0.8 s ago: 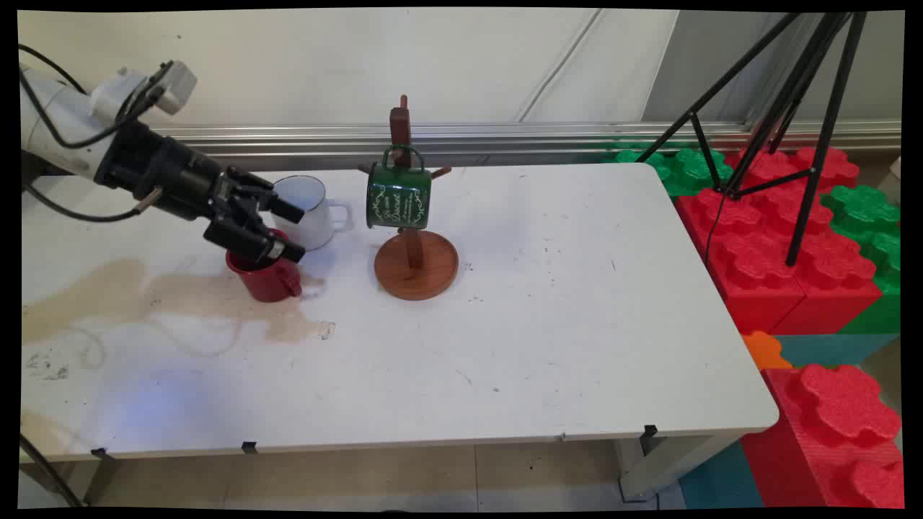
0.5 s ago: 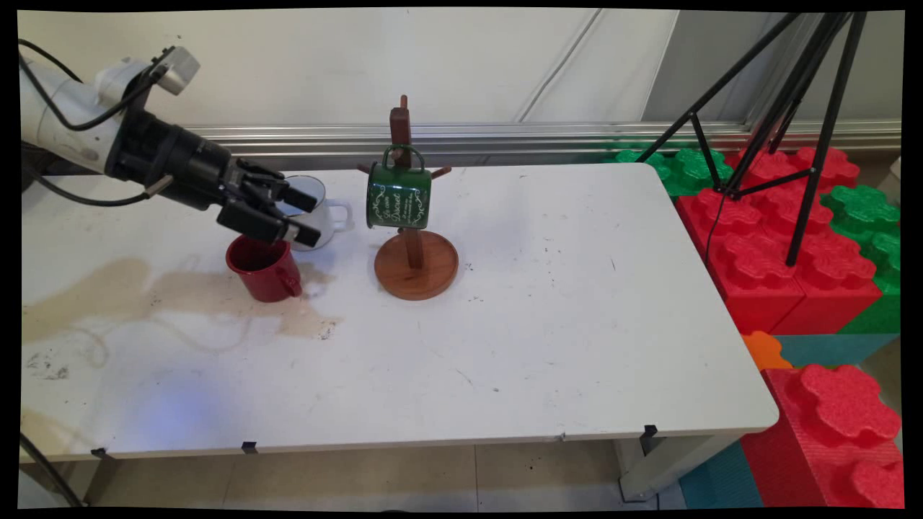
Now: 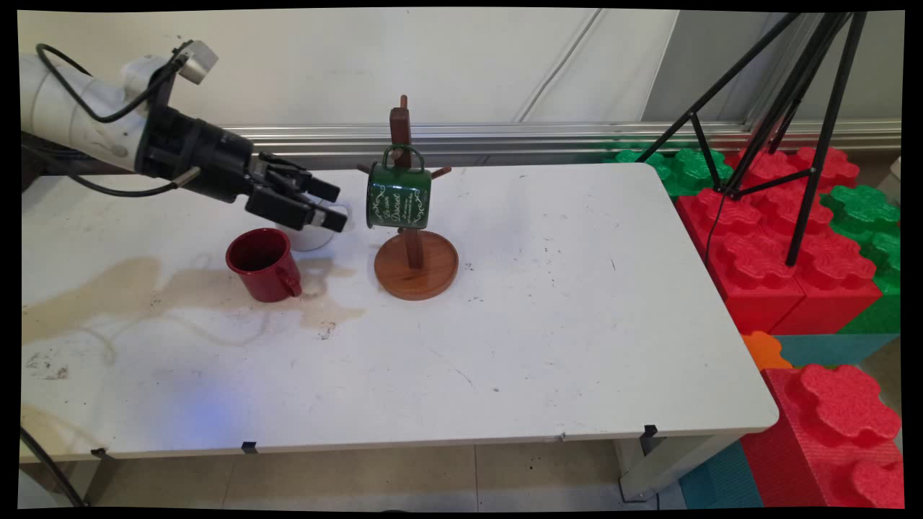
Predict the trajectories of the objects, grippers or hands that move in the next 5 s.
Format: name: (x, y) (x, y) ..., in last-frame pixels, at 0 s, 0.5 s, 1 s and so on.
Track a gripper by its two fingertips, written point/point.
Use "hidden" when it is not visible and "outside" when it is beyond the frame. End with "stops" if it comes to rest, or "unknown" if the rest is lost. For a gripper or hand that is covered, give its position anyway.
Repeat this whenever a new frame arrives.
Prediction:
black two-finger gripper: (345, 225)/(337, 195) (369, 219)/(360, 192) (384, 220)/(375, 193) (395, 219)/(386, 195) (399, 214)/(392, 197) (404, 209)/(399, 199) (404, 204)/(399, 196) (402, 208)/(399, 199) (400, 215)/(397, 206) (396, 223)/(394, 214) (393, 231)/(392, 221)

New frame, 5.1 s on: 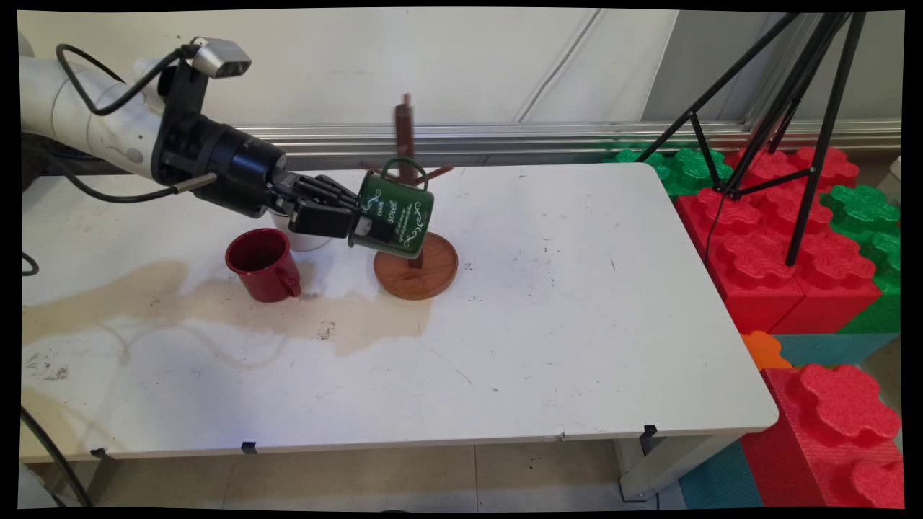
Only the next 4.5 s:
green mug with white lettering: (392, 213) (382, 221) (369, 231) (332, 254) (295, 274) (259, 287) (223, 300) (201, 307) (196, 306) (191, 306)
black two-finger gripper: (392, 234)/(391, 223) (381, 244)/(380, 234) (365, 256)/(366, 245) (325, 280)/(327, 269) (286, 301)/(289, 290) (249, 313)/(253, 302) (213, 324)/(217, 314) (190, 330)/(195, 320) (184, 330)/(189, 320) (178, 330)/(182, 320)

